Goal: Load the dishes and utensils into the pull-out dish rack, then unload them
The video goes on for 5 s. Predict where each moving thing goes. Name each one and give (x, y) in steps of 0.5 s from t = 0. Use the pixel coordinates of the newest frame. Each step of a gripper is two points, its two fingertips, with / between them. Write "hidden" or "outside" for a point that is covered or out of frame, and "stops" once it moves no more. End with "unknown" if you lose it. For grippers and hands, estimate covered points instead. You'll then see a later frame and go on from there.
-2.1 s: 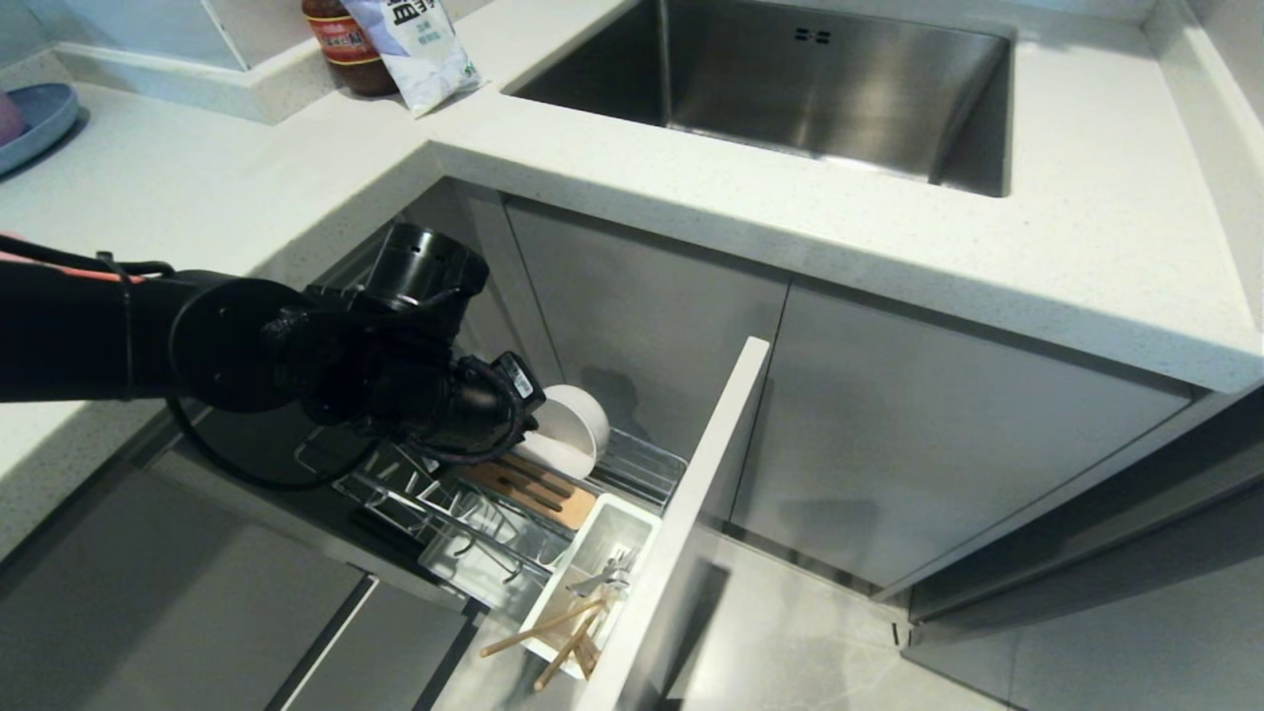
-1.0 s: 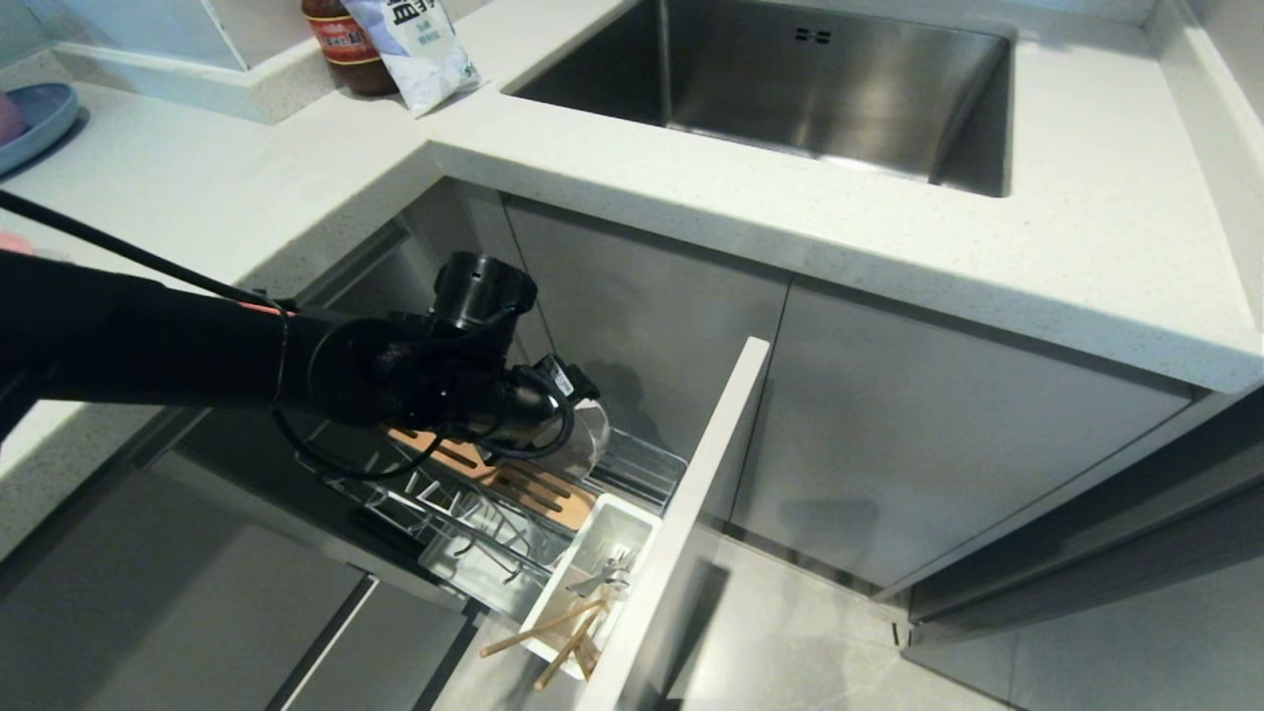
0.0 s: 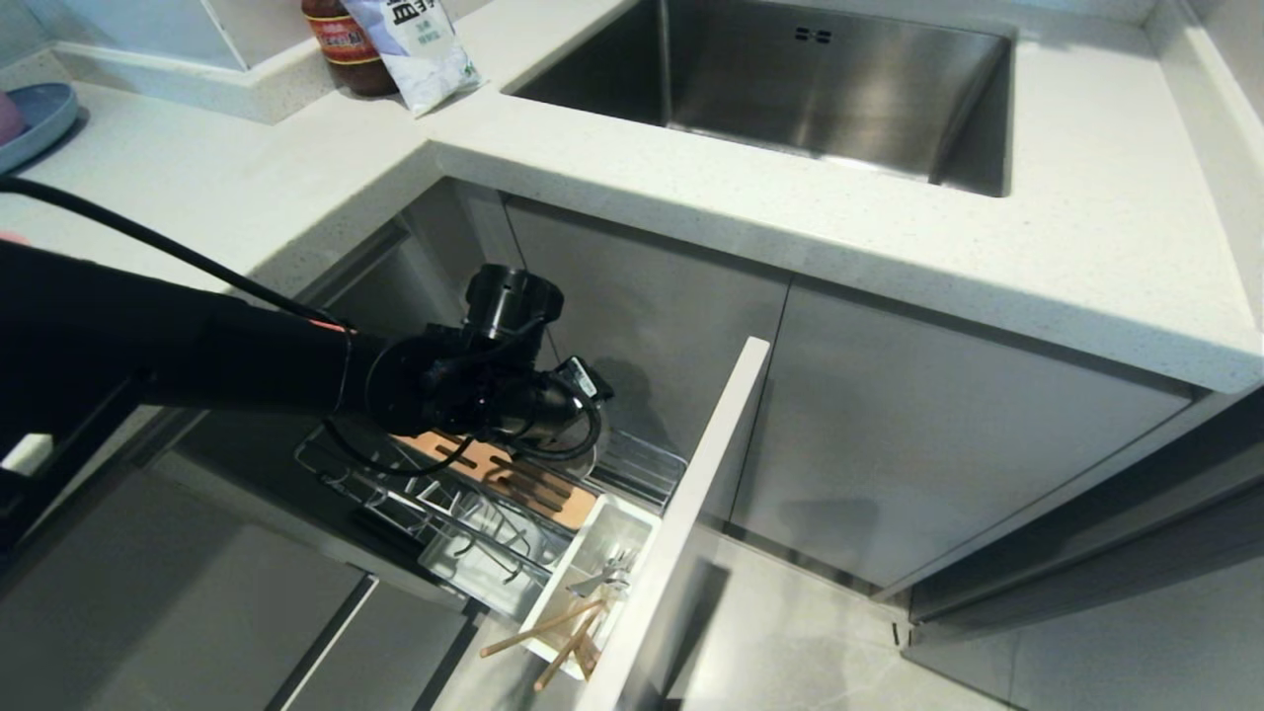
white bowl: (555, 433) (551, 427) (540, 414) (483, 351) (397, 258) (316, 172) hidden hidden hidden hidden hidden
robot's left gripper: (560, 432)/(616, 395) (590, 419)/(593, 417) (591, 417)/(594, 415) (579, 378)/(580, 377) (549, 314)/(550, 313) (337, 111)/(338, 109) outside outside stops

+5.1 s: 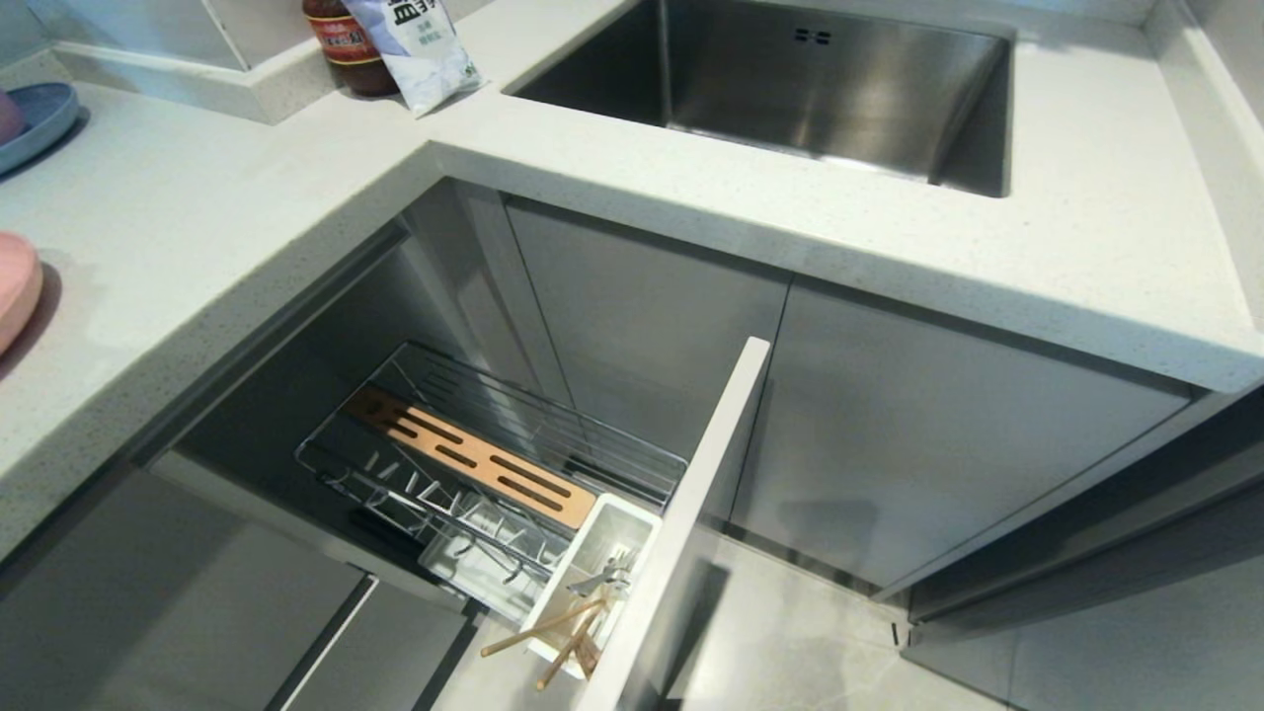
robot's left gripper: outside outside outside outside outside outside outside outside outside outside (139, 191)/(141, 189)

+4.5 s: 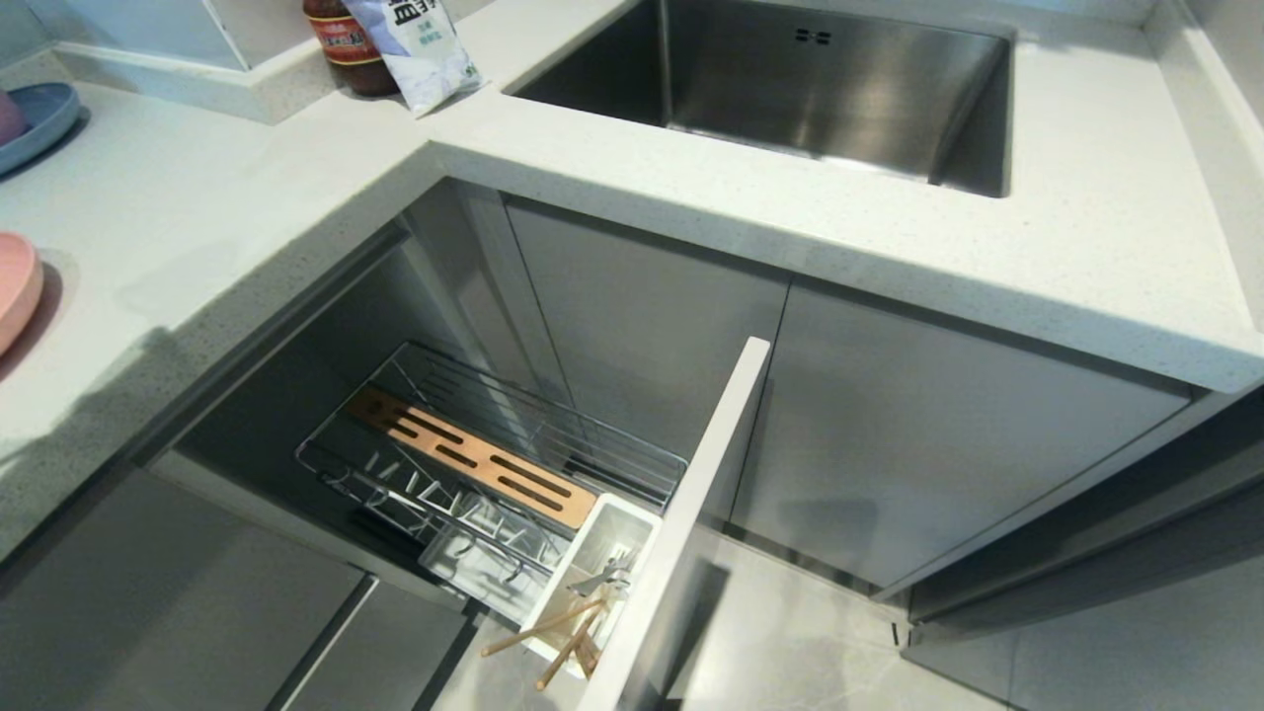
robot's left gripper: outside (159, 212)/(161, 210) (302, 506)/(304, 505) (397, 604)/(400, 604) (400, 647)/(478, 654) (414, 673)/(519, 687) (433, 705)/outside (458, 701)/outside (439, 682)/(554, 692) (444, 677)/(557, 683) (450, 678)/(562, 684)

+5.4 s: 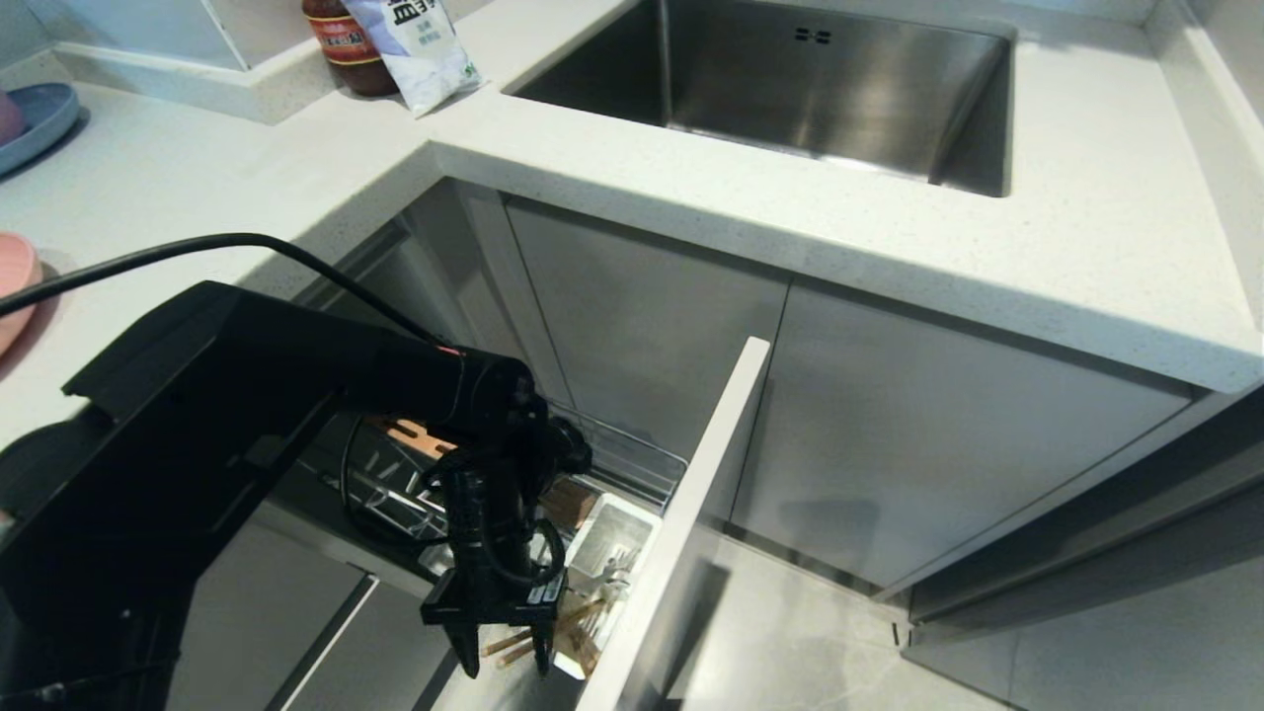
wooden chopstick: (545, 626) (541, 624) (527, 621) (491, 618) (441, 614) (373, 571) (232, 374) (138, 243) hidden hidden hidden
robot's left gripper: (482, 672)/(545, 673) (523, 668)/(531, 668) (514, 677)/(522, 677) (488, 678)/(497, 678) (446, 686)/(456, 687) (372, 676)/(383, 677) (206, 531)/(216, 530) (85, 311)/(96, 305) outside/(6, 292) (4, 325)/(18, 320) outside

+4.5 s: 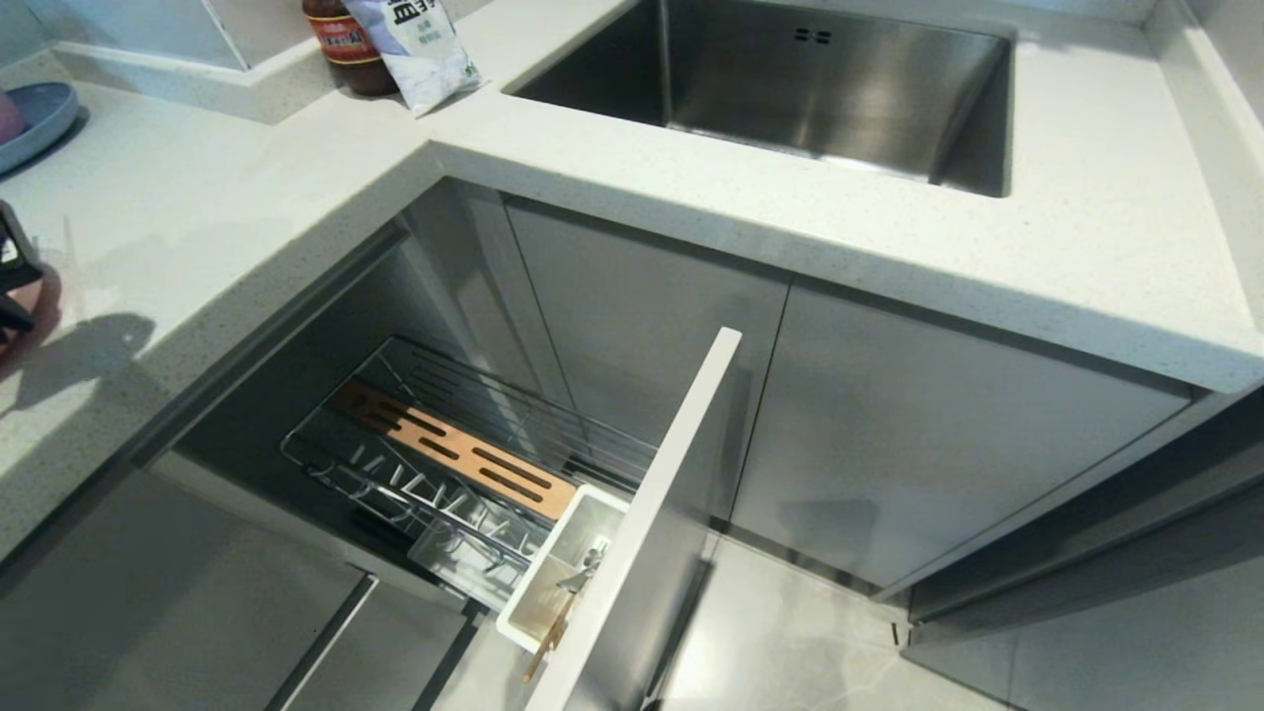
robot's left gripper: (3, 326)/(17, 321) outside outside outside outside outside outside outside outside outside outside

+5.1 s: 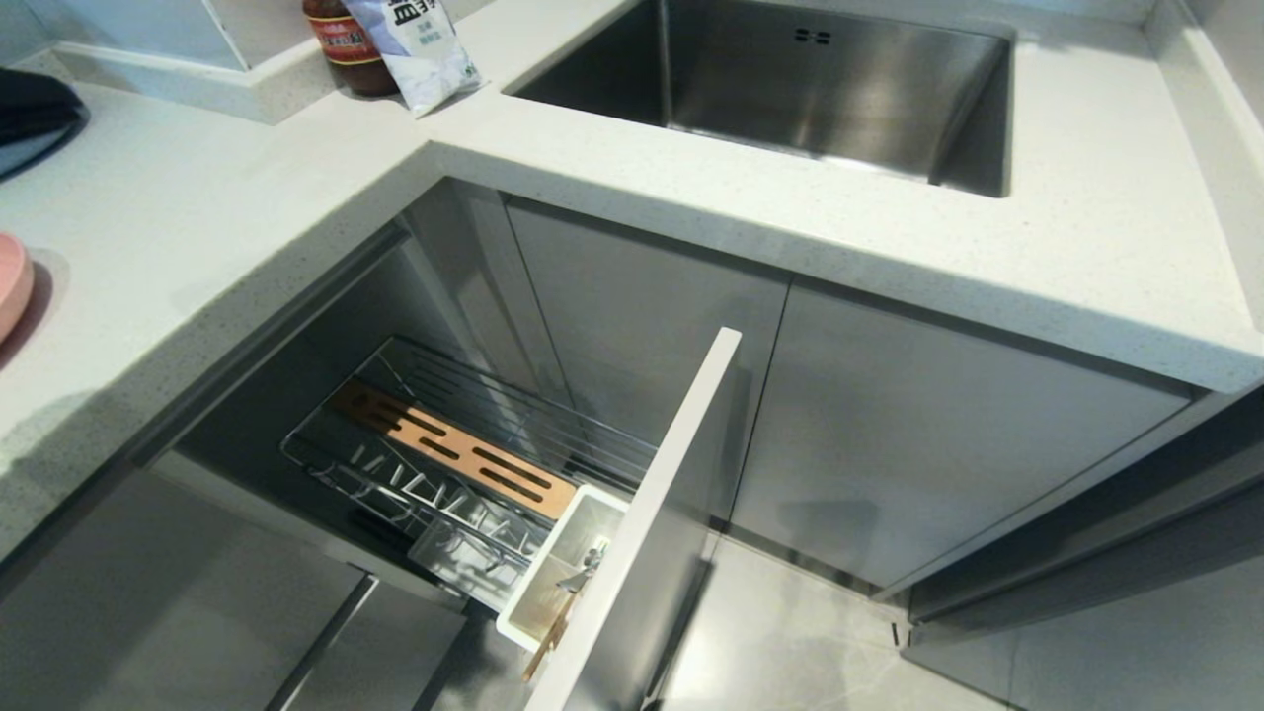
robot's left gripper: (56, 88)/(57, 86) (364, 350)/(367, 349) (422, 545)/(444, 541) (367, 655)/(472, 663) (384, 652)/(507, 660) (399, 661)/(526, 669) (411, 669)/(538, 677) (421, 662)/(548, 667) (444, 650)/(569, 646) (459, 672)/(585, 666) (442, 671)/(569, 671)

